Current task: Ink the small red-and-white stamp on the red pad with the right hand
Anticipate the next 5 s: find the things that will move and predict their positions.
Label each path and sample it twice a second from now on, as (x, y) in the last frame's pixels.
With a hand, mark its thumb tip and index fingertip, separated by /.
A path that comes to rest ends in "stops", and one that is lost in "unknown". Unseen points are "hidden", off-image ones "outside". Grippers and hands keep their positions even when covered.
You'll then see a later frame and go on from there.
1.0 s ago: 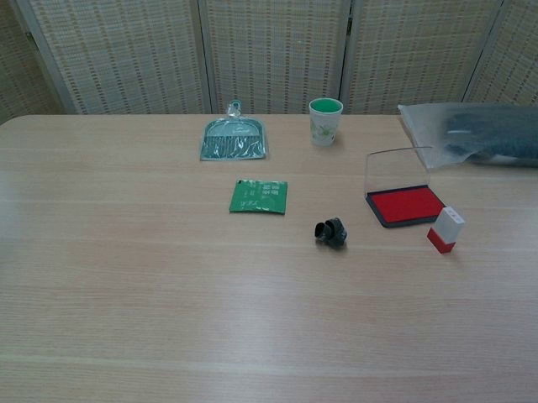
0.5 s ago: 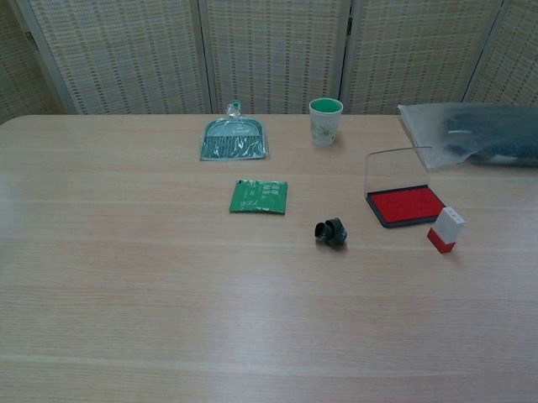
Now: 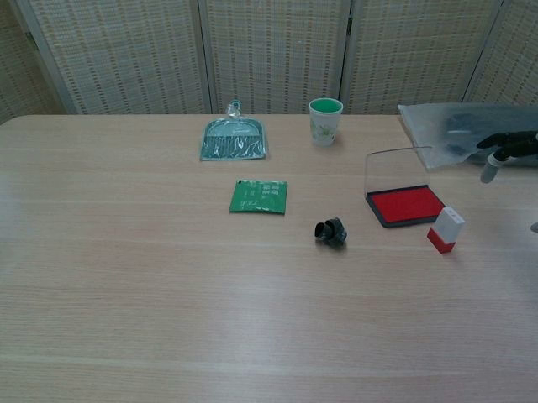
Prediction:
small red-and-white stamp: (446, 230) (446, 230) (446, 230) (446, 230) (444, 225) (436, 199) (428, 179) (419, 182) (415, 190) (416, 189) (419, 188)
right robot hand: (532, 228)/(485, 180) (484, 228)/(447, 190) (474, 233)/(438, 199) (461, 232)/(435, 208) (453, 227)/(437, 211) (445, 203)/(431, 185) (436, 182)/(424, 167) (423, 182)/(416, 170) (420, 190)/(412, 177) (421, 188)/(413, 175) (425, 189)/(415, 174)

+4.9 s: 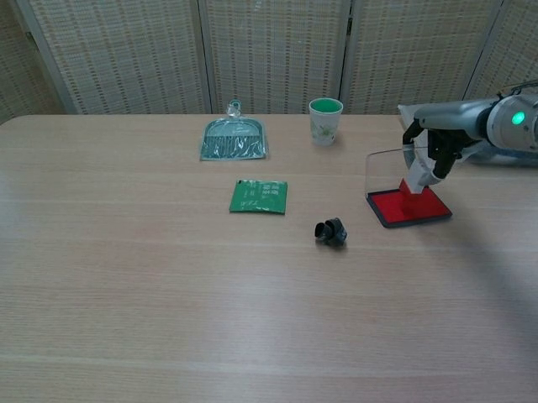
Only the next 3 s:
small red-and-white stamp: (415, 181) (435, 217) (433, 233) (433, 237) stops
right robot hand: (420, 181)/(411, 167) (443, 218)/(430, 202) (440, 234)/(425, 218) (443, 238)/(417, 216) (457, 238)/(403, 183) (536, 152)/(488, 86) outside

